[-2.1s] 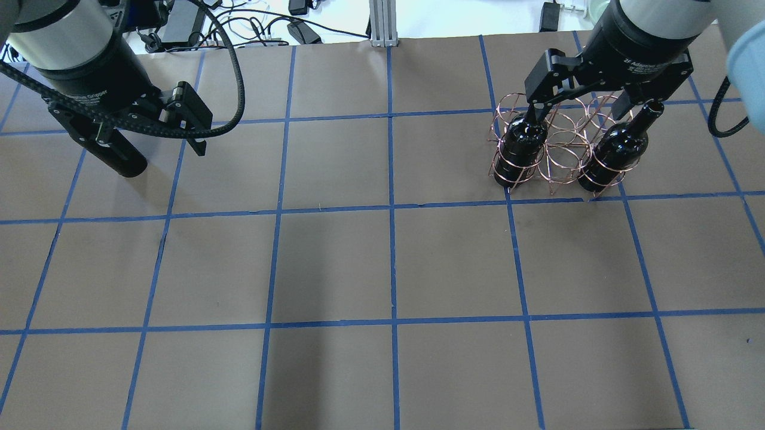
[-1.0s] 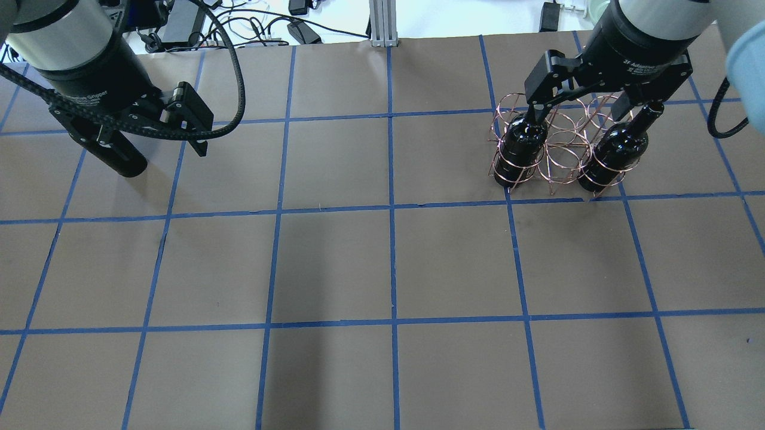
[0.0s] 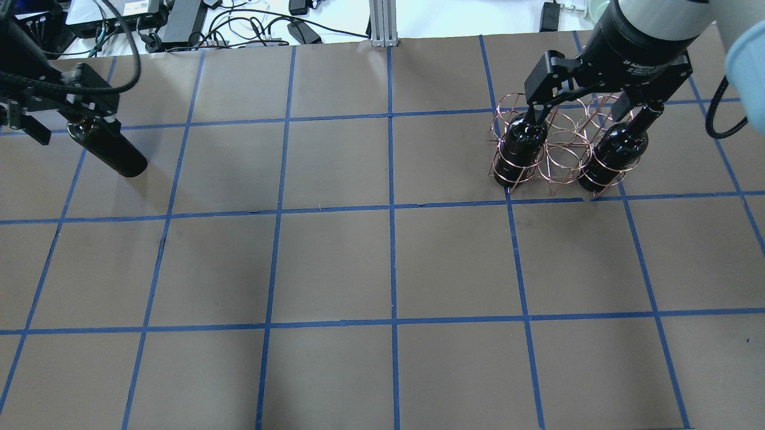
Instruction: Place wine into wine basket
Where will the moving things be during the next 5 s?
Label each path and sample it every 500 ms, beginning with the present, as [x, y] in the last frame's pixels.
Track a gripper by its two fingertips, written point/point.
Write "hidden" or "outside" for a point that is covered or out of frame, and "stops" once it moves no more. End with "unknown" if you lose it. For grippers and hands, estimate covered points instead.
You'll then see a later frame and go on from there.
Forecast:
robot's left gripper: [55, 139]/[119, 132] [0, 102]/[60, 98] [4, 84]/[55, 85] [27, 96]/[73, 96] [41, 107]/[80, 107] [49, 109]/[82, 109] [52, 108]/[81, 108] [54, 104]/[79, 105] [55, 103]/[78, 103] [60, 108]/[78, 108] [60, 109]/[76, 109]

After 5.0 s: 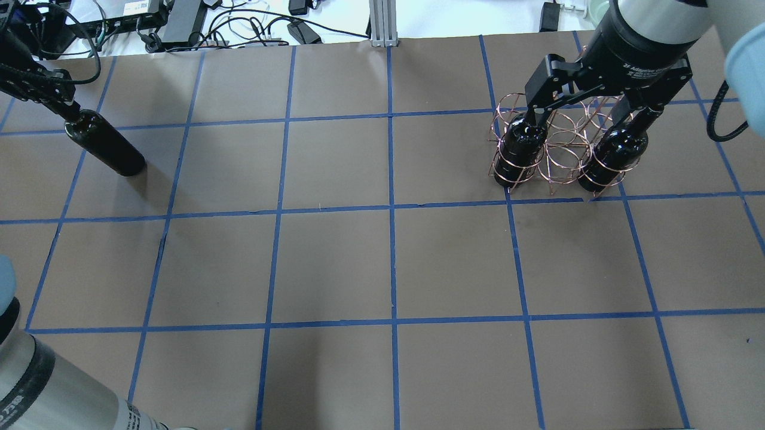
dark wine bottle: [99, 137] [134, 129] [173, 136] [225, 170] [277, 205] [316, 230] [321, 228] stops
robot's left gripper: [60, 108]/[75, 108] [71, 91]/[87, 91] [141, 99]/[158, 98] [230, 142]/[248, 142] [288, 184]/[306, 185] [293, 198]/[311, 199] [295, 195]/[313, 196] [285, 195]/[324, 196] [264, 173]/[319, 174] [203, 125]/[260, 119] [134, 108]/[195, 101]

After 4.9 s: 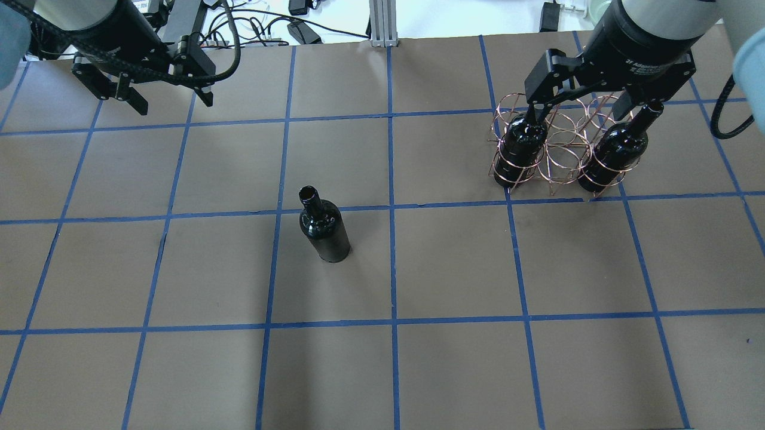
dark wine bottle: [324, 227] [324, 227] [324, 227] [324, 227] [324, 227] [324, 227] [324, 227] [324, 227] [324, 227] [323, 226] [336, 211]
robot's left gripper: [150, 110]/[209, 102] [100, 110]/[165, 103] [74, 114]/[139, 108] [68, 121]/[134, 114] [67, 121]/[133, 114] [67, 122]/[133, 116] [66, 125]/[133, 119] [63, 128]/[131, 122] [60, 130]/[128, 124] [62, 130]/[130, 125] [70, 130]/[137, 124]
robot's right gripper: [541, 114]/[613, 114] [536, 101]/[610, 100] [426, 113]/[496, 116] [311, 142]/[376, 153] [287, 154]/[347, 162] [290, 162]/[344, 165] [298, 177]/[350, 179] [296, 192]/[346, 193] [305, 203]/[330, 204] [307, 203]/[325, 203] [319, 188]/[338, 189]

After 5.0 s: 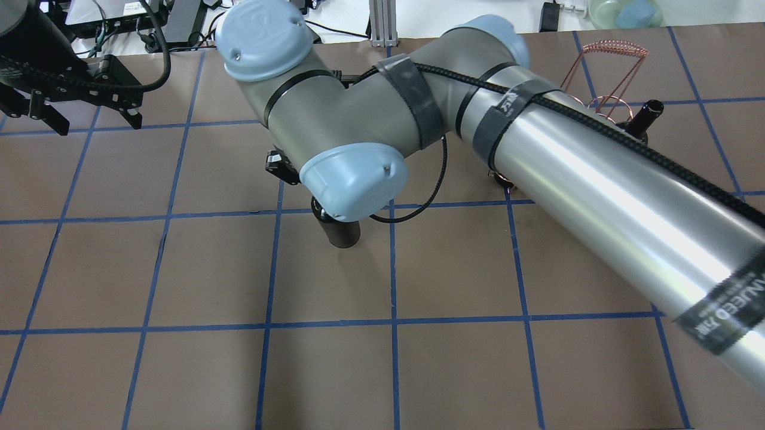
dark wine bottle: [336, 210] [429, 187] [538, 166] [594, 143] [593, 113] [590, 105] [592, 113] [585, 125] [576, 138] [571, 147] [571, 147]
robot's left gripper: [70, 130]/[137, 124] [98, 127]/[165, 125] [128, 127]/[195, 128] [129, 129]/[196, 129] [127, 129]/[195, 129] [130, 131]/[196, 132] [133, 139]/[197, 138] [147, 141]/[208, 139] [149, 141]/[209, 139] stops
robot's right gripper: [321, 187]/[340, 188] [416, 156]/[437, 156] [543, 129]/[566, 127] [618, 104]/[642, 103] [616, 67]/[638, 67] [613, 61]/[634, 60] [615, 69]/[636, 68] [608, 80]/[628, 79] [594, 98]/[612, 97] [586, 110]/[604, 109] [588, 95]/[633, 93]

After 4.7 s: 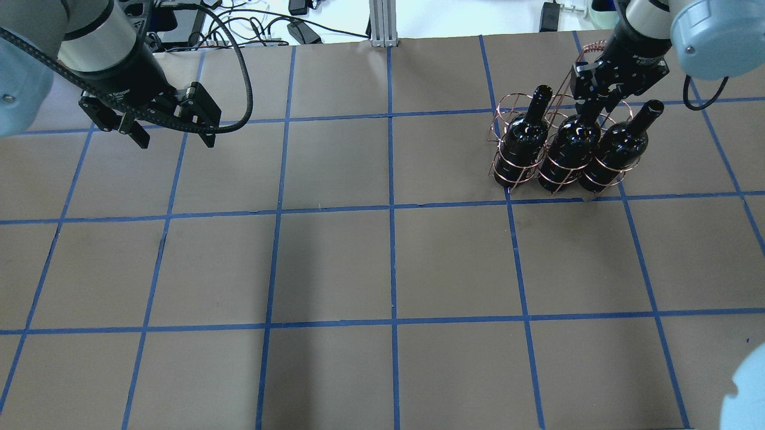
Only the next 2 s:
robot's right gripper: [585, 106]/[611, 105] [594, 86]/[656, 83] [565, 92]/[635, 86] [517, 110]/[588, 105] [513, 90]/[582, 87]

